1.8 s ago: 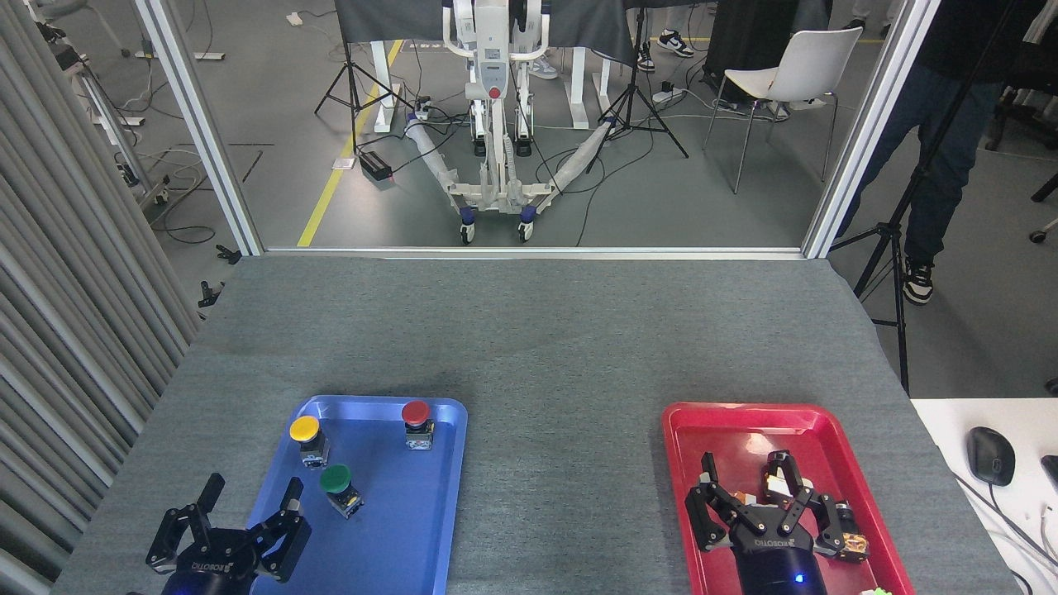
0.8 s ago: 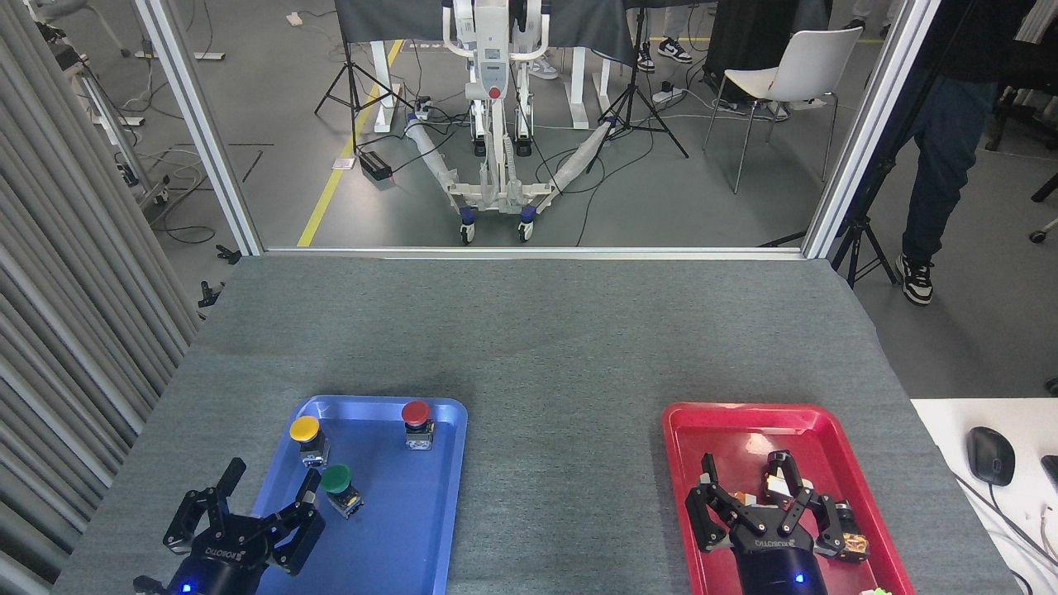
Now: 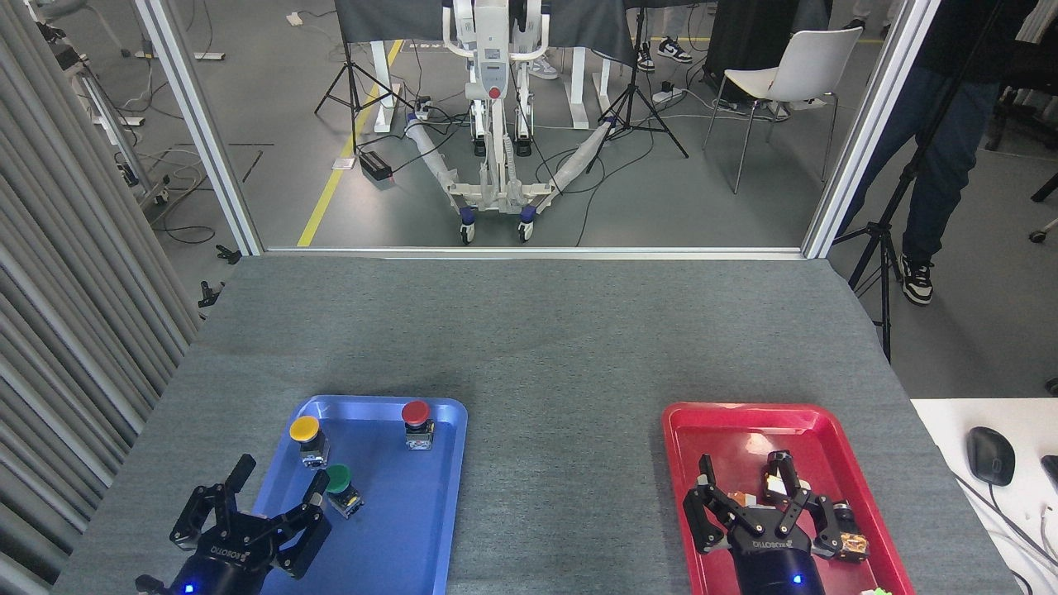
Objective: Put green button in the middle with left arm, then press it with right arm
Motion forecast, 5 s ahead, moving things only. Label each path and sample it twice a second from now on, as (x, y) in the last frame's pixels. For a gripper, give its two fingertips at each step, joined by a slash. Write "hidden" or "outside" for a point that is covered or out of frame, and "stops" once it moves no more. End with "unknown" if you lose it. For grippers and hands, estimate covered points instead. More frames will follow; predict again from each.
green push button: (341, 489) (341, 489) (341, 489) (341, 489) (341, 489) (348, 487) (389, 474) (534, 456) (591, 483) (596, 498) (592, 501)
robot's left gripper: (252, 451)/(320, 464) (254, 457)/(321, 470) (251, 471)/(318, 482) (291, 496)/(351, 509) (308, 484)/(361, 496) (340, 476)/(363, 481) (381, 467)/(385, 468) (550, 444)/(552, 445) (601, 478)/(607, 483) (587, 481)/(616, 504) (571, 473)/(620, 512)
robot's right gripper: (780, 458)/(706, 456) (778, 452)/(704, 450) (778, 448)/(704, 446) (777, 449)/(703, 448) (776, 451)/(702, 449) (777, 452)/(702, 451) (768, 454)/(695, 453) (768, 452)/(694, 452) (767, 451)/(694, 451) (761, 450)/(688, 450) (736, 449)/(664, 451)

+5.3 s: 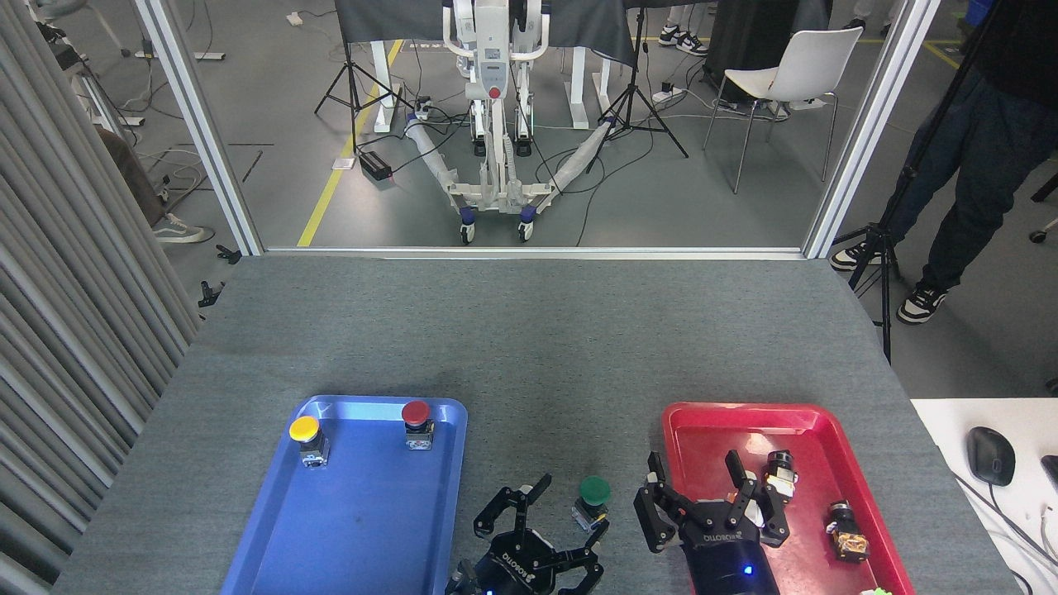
robot's left gripper: (552, 470)/(604, 510) (291, 457)/(361, 469) (233, 473)/(302, 480) (235, 473)/(303, 480) (231, 471)/(300, 475) (239, 459)/(307, 464) (239, 459)/(307, 464) (237, 460)/(305, 465) (232, 461)/(300, 465) (222, 462)/(291, 465) (222, 462)/(291, 465)
robot's right gripper: (723, 449)/(657, 451) (652, 445)/(644, 446) (631, 466)/(630, 466) (616, 467)/(615, 467) (602, 477)/(600, 478) (592, 481)/(591, 482) (591, 488)/(589, 489) (593, 457)/(591, 457) (673, 420)/(602, 433) (736, 437)/(664, 445) (762, 460)/(690, 466)

